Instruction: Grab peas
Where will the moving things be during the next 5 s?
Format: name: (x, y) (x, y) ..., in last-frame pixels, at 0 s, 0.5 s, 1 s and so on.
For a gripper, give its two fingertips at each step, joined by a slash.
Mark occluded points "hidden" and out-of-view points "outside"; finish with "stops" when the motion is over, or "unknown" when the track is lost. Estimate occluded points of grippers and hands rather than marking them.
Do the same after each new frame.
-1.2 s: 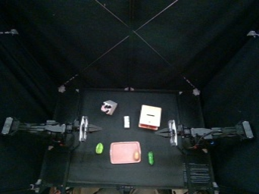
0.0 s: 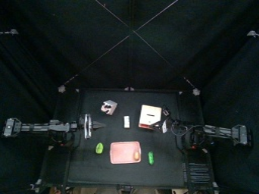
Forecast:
robot's right gripper: (150, 125)/(150, 125) (151, 131)/(151, 131) (158, 136)/(159, 136) (159, 148)/(159, 148) (149, 155)/(149, 155) (152, 157)/(152, 156) (148, 157)/(155, 156) (147, 159)/(154, 157) (146, 158)/(153, 157) stops

